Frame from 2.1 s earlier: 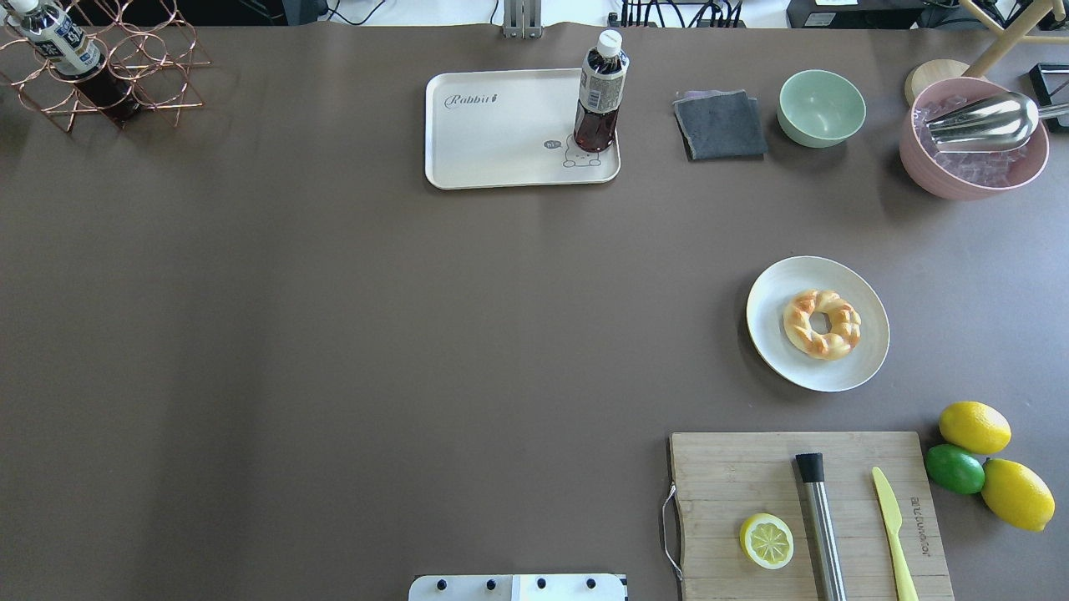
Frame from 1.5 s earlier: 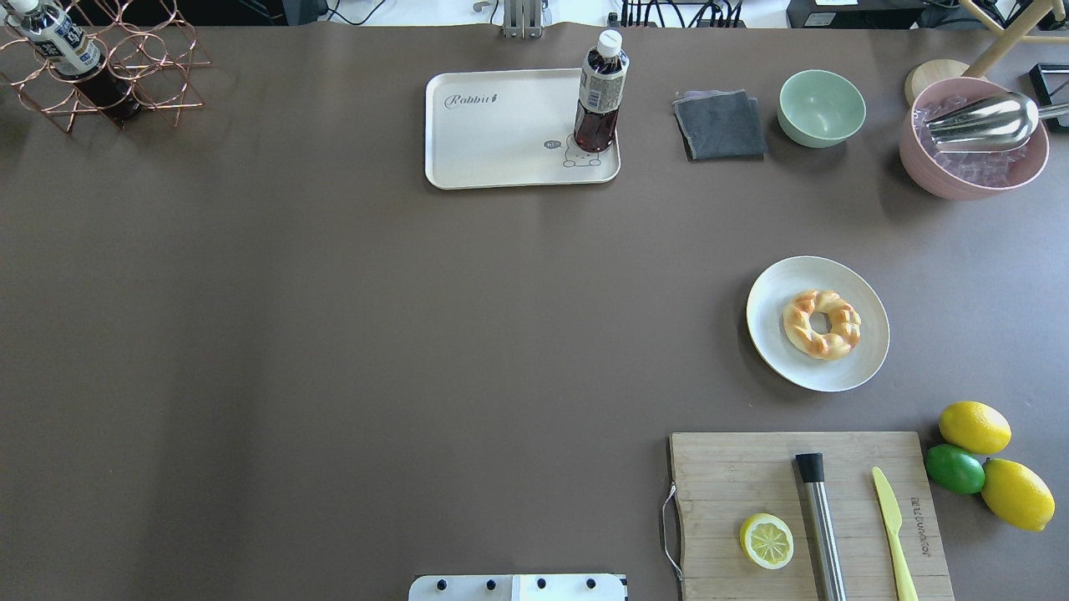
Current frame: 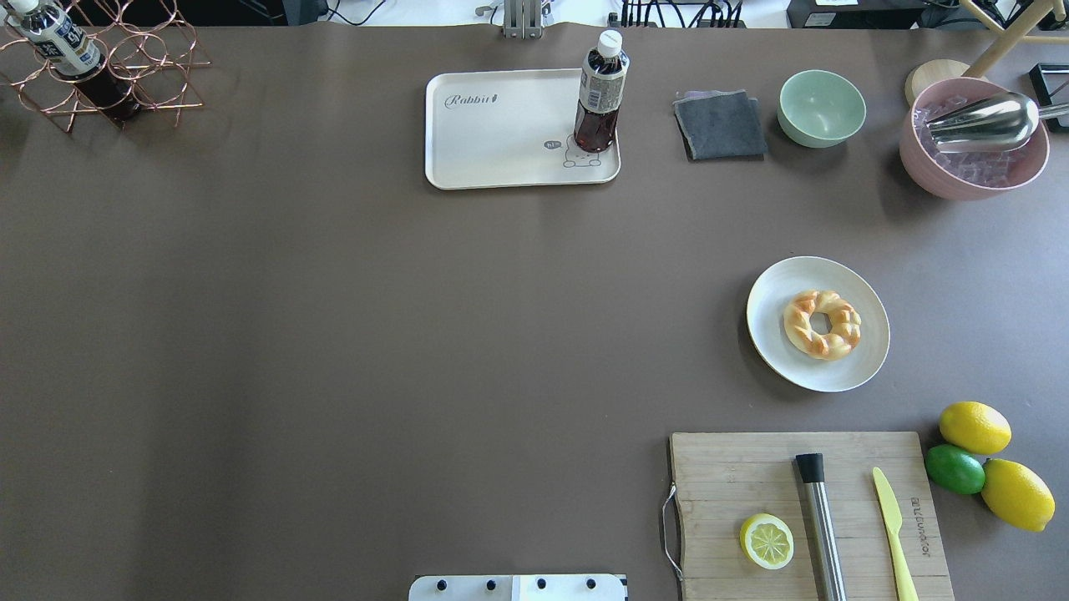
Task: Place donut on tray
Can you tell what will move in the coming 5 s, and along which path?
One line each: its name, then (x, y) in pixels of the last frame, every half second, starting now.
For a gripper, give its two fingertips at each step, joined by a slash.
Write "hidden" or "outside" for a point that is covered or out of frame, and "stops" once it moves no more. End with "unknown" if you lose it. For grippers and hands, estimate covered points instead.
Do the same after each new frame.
white round plate: (818, 324) (818, 324) (818, 324) (818, 324) (818, 324) (792, 303) (753, 274) (676, 245) (581, 224) (552, 232) (550, 236)
golden twisted donut: (822, 324) (822, 324) (822, 324) (822, 324) (822, 324) (796, 306) (756, 282) (681, 255) (590, 232) (561, 242) (559, 246)
robot's left gripper: outside outside outside outside outside outside (14, 221)/(62, 221) (305, 232)/(364, 222) (438, 272)/(499, 262) (449, 272)/(503, 263) (449, 264)/(487, 257)
robot's right gripper: outside (968, 248)/(1028, 255) (887, 270)/(944, 277) (861, 296)/(911, 300) (862, 305)/(894, 306) (865, 302)/(868, 302) (822, 275)/(825, 275) (749, 259)/(752, 260) (652, 250)/(655, 251) (627, 259)/(630, 260) (627, 263)/(630, 265)

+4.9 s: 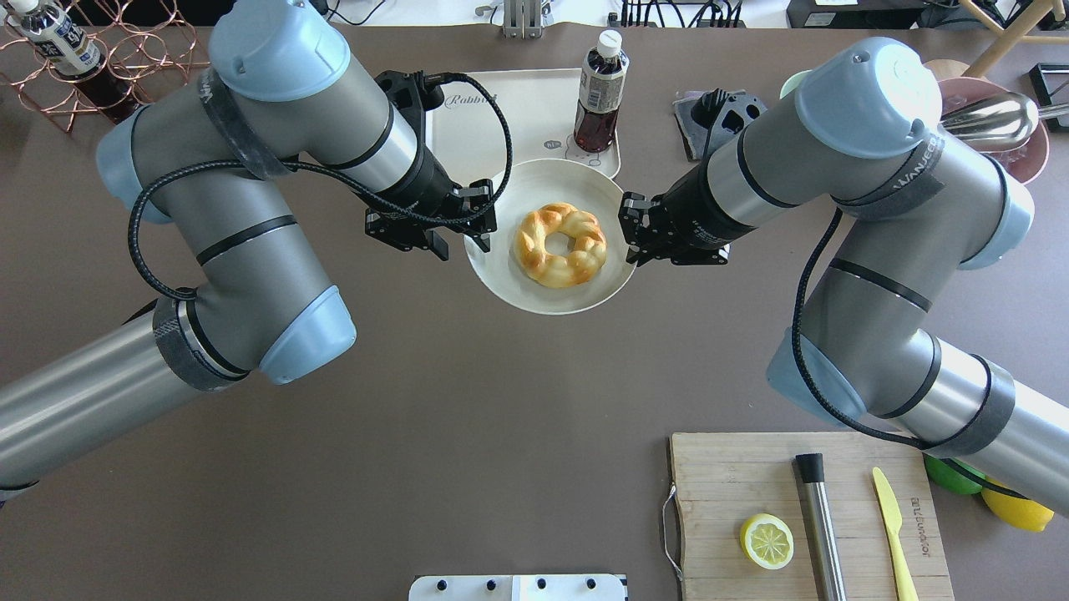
white round plate: (551, 235) (546, 239) (540, 238) (511, 210) (474, 155) (468, 117) (484, 115) (491, 121) stops
golden twisted donut: (560, 245) (555, 247) (549, 246) (519, 219) (483, 165) (478, 126) (493, 123) (503, 128) stops
robot's left gripper: (446, 265)/(491, 257) (464, 259)/(477, 256) (466, 259)/(468, 259) (440, 241)/(442, 240) (400, 179)/(402, 179) (407, 141)/(409, 140) (442, 154)/(443, 153) (450, 160)/(452, 159) (440, 157)/(465, 143) (359, 179)/(410, 162) (160, 209)/(215, 225)
robot's right gripper: (627, 262)/(630, 263) (623, 264)/(626, 265) (620, 265)/(625, 267) (631, 237)/(671, 254) (776, 199)/(840, 214) (925, 168)/(987, 171) (1013, 166)/outside outside outside outside outside

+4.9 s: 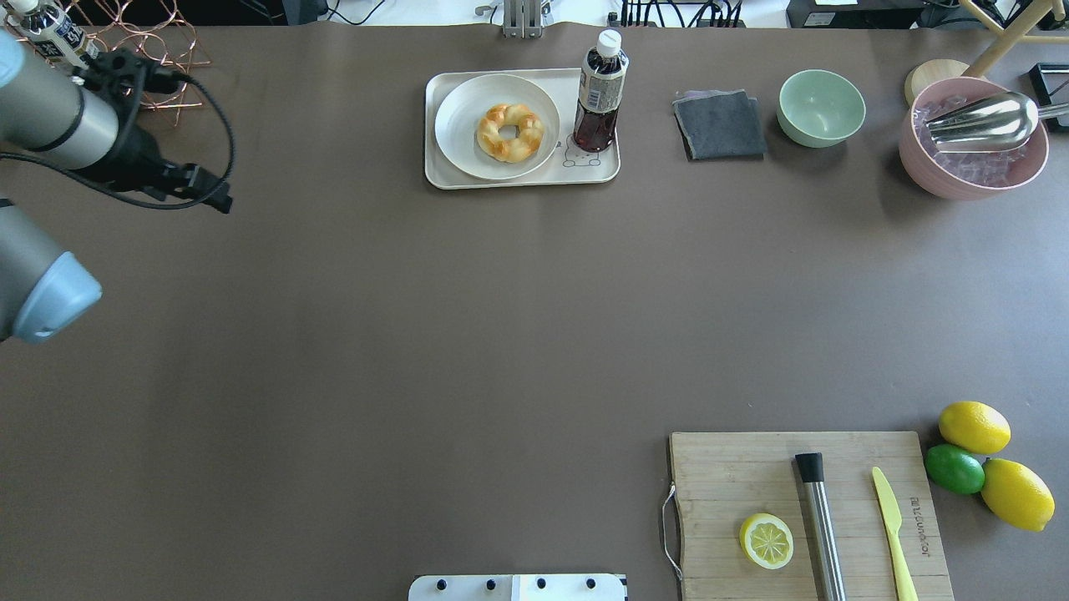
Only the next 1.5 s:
robot's left gripper: (198, 205)/(253, 216) outside/(42, 257) outside outside

